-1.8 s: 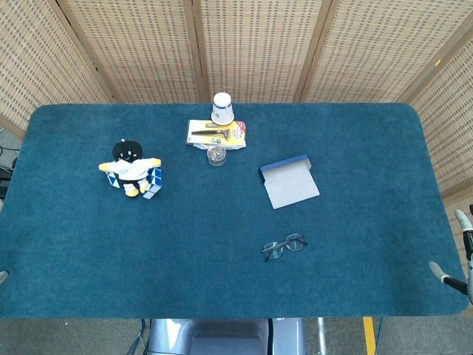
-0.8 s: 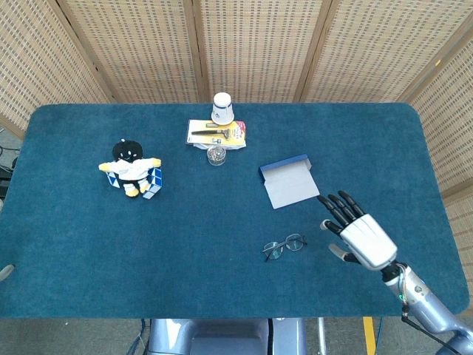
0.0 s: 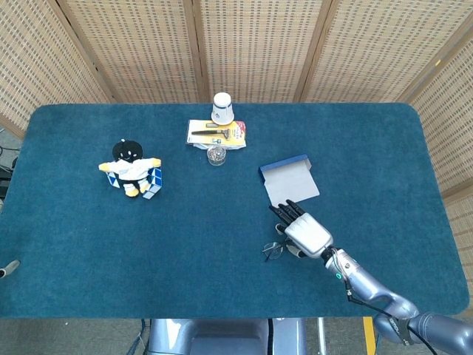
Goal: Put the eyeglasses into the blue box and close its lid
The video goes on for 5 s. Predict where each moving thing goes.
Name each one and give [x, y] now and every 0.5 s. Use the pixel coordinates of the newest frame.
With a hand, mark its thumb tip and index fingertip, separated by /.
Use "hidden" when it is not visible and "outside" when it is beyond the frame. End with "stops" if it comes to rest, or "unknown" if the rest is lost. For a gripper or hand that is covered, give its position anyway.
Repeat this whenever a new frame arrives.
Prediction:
thin-framed eyeglasses: [285, 246] [285, 246] [284, 246] [282, 242] [292, 217] [299, 180] [291, 180] stops
left robot hand: [18, 262]/[1, 201] [20, 262]/[1, 201] [20, 262]/[1, 201] [20, 262]/[1, 201] [18, 260]/[1, 200] [16, 256]/[0, 197] [16, 253]/[0, 195] stops
right robot hand: [287, 246]/[278, 229] [284, 252]/[273, 237] [281, 249]/[273, 239] [280, 247]/[274, 237] [289, 223]/[282, 214] [294, 183]/[287, 174] [284, 181]/[274, 173] [280, 179]/[267, 172] [281, 173]/[266, 156] [281, 168]/[265, 145] [279, 164]/[269, 142]

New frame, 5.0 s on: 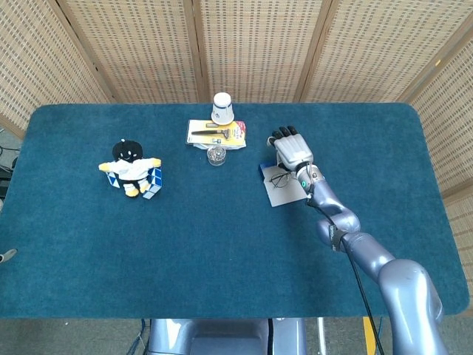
thin-framed eyeglasses: [290, 179] [290, 179] [290, 182] [291, 197] [295, 216] [297, 227] stops
blue box with grey lining: [288, 180] [288, 180] [289, 185] [291, 202] [293, 221] [295, 230] stops
left robot hand: [16, 251]/[0, 193] [18, 251]/[0, 194] [21, 252]/[3, 197] [22, 255]/[5, 200] [24, 258]/[7, 202] [24, 259]/[8, 203] stops
right robot hand: [279, 164]/[269, 142] [282, 172]/[275, 155] [293, 179]/[285, 162] [299, 194]/[289, 176] [304, 213]/[293, 194] [307, 224]/[294, 203] [307, 226]/[288, 192] [302, 230]/[280, 187] [296, 235]/[274, 193] stops

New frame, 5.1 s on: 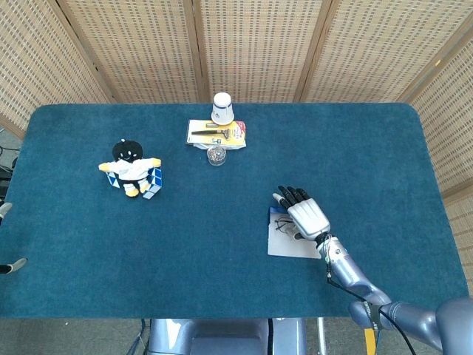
blue box with grey lining: [296, 232] [296, 232] [296, 232] [296, 232] [296, 232] [296, 232] [296, 232] [295, 231] [294, 226] [295, 214] [295, 217]
right robot hand: [296, 237]/[274, 195] [295, 234]/[272, 189] [293, 229]/[272, 186] [292, 231]/[270, 187] [290, 241]/[272, 204] [288, 256]/[277, 234] [289, 260]/[277, 241] [289, 258]/[278, 240] [290, 254]/[279, 237] [290, 235]/[284, 220] [294, 240]/[287, 222]

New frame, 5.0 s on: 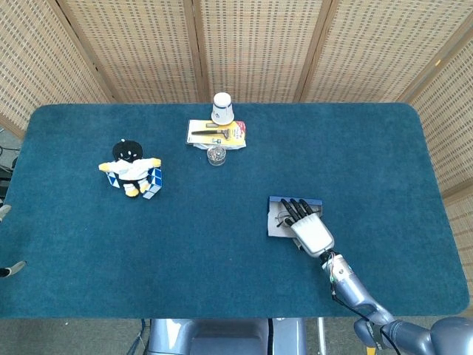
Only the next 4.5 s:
thin-framed eyeglasses: [298, 218] [297, 219] [293, 221] [294, 233] hidden hidden hidden hidden hidden hidden
blue box with grey lining: [295, 217] [295, 216] [291, 221] [296, 233] stops
right robot hand: [294, 240]/[287, 222] [293, 233]/[289, 221] [293, 234]/[288, 223] [294, 239]/[288, 229] [295, 237]/[288, 228] [296, 234]/[280, 211] [302, 240]/[277, 206] [311, 249]/[281, 216] [307, 246]/[281, 217] [305, 246]/[282, 222]

